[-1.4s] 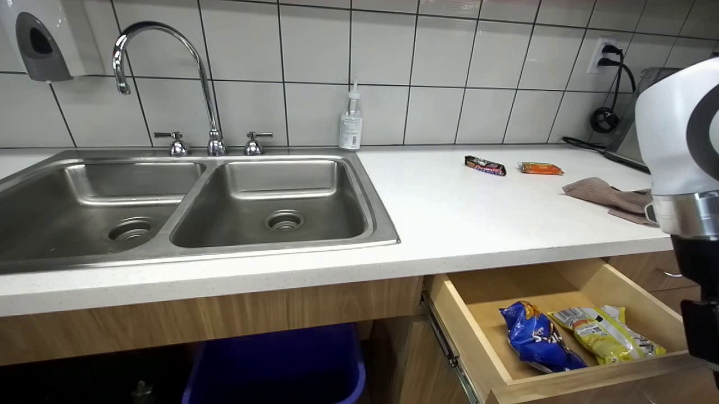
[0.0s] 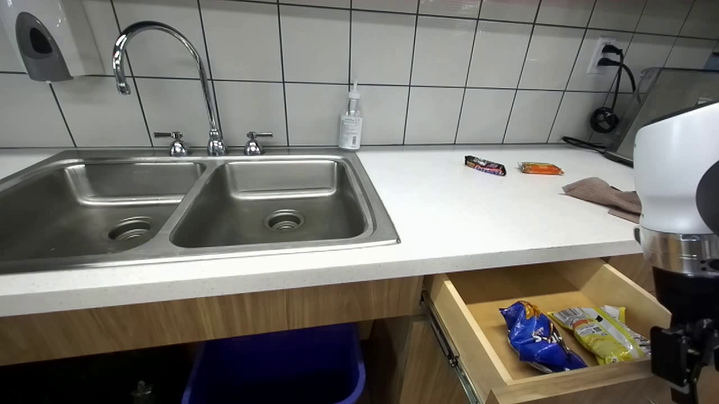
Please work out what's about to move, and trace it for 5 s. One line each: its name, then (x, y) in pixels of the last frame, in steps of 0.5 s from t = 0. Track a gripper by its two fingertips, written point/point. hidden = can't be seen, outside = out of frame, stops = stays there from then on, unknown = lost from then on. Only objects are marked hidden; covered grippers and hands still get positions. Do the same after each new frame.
wooden drawer with metal handle: (571, 342) (565, 340) (559, 337) (551, 332) (544, 327) (539, 321) (535, 315) (531, 309) (527, 304) (524, 299) (524, 299)
blue chip bag: (538, 338) (531, 330) (521, 319) (512, 307) (503, 297) (496, 290) (489, 283) hidden hidden hidden hidden
yellow chip bag: (607, 336) (597, 328) (586, 317) (574, 305) (564, 295) (556, 288) (547, 281) hidden hidden hidden hidden
gripper: outside (704, 360)/(661, 385) (688, 347)/(642, 368) (664, 329)/(619, 348) (649, 323)/(606, 341) (634, 315)/(591, 331) (623, 307)/(579, 321) (609, 297)/(566, 309) (596, 287)/(554, 297) (588, 282)/(547, 293) (588, 283)/(546, 293)

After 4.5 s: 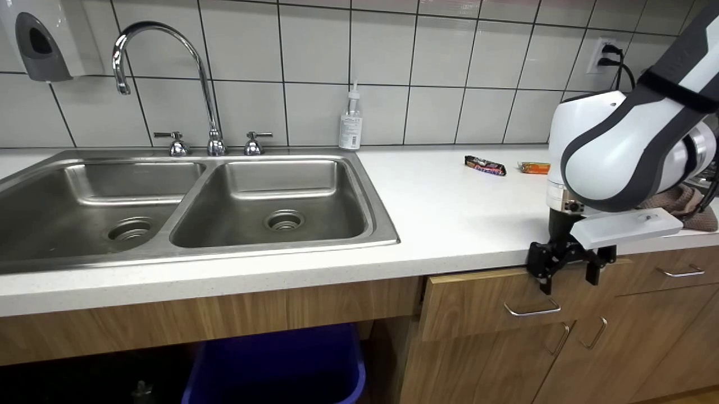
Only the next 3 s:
gripper: (588, 283)/(547, 293) (588, 283)/(547, 293) (594, 288)/(552, 299) (613, 285)/(568, 295) (631, 273)/(583, 283) (643, 252)/(592, 262) (652, 229)/(598, 239)

